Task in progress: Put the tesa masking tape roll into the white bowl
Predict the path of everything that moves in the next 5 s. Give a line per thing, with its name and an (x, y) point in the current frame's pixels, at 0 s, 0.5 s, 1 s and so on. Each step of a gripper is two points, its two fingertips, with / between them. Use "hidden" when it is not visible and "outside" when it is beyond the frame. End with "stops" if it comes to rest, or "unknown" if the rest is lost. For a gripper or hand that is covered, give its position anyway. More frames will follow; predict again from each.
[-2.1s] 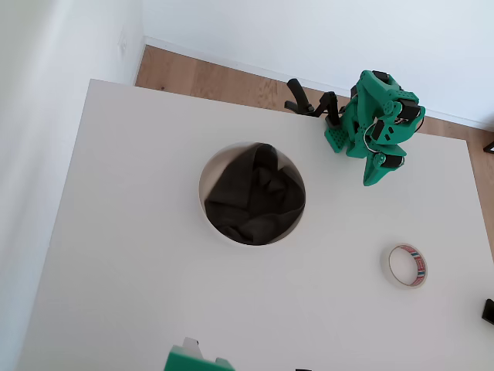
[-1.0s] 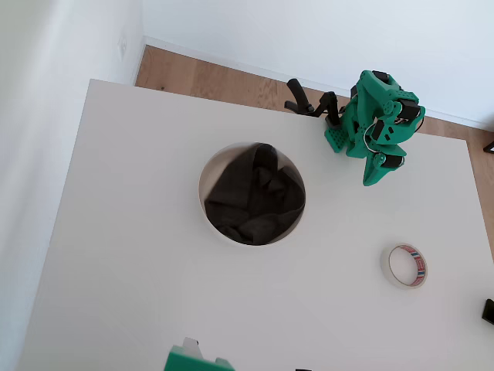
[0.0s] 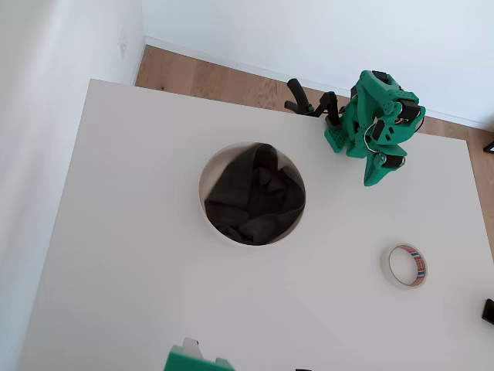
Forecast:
gripper: (365, 186)/(365, 187) (365, 186)/(365, 186) (368, 189)/(368, 189) (378, 205)/(378, 205) (399, 226)/(399, 226) (390, 238)/(393, 246) (392, 243)/(396, 255) (393, 247)/(398, 259) (396, 246)/(401, 257) (397, 241)/(401, 252) (395, 241)/(399, 252)

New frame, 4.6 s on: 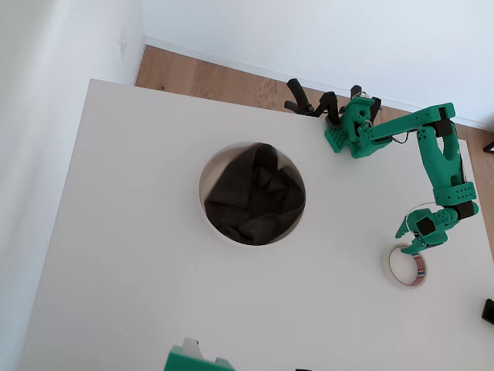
masking tape roll: (404, 266) (408, 262) (411, 259) (430, 260) (449, 261) (365, 218) (255, 164) (235, 191) (233, 195) (231, 199) (230, 201)
gripper: (396, 241)/(401, 252) (395, 240)/(398, 251) (401, 240)/(402, 243) (405, 240)/(406, 242) (440, 240)/(442, 242) (361, 215)/(361, 217) (270, 160)/(268, 160) (251, 184)/(249, 185) (249, 190)/(235, 196) (248, 191)/(248, 191) (284, 196)/(283, 196)

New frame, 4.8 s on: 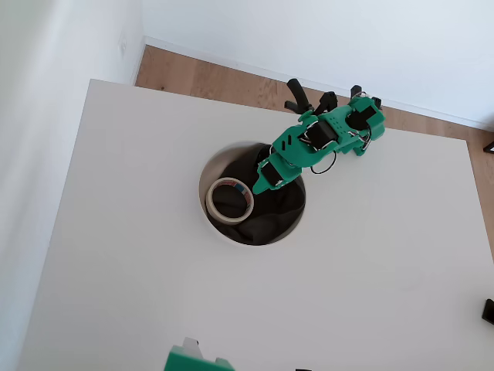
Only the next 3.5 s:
gripper: (256, 193)/(256, 193) (377, 195)/(377, 195) (419, 173)/(419, 173) (382, 187)/(382, 187) (374, 187)/(374, 187) (367, 190)/(367, 190) stops

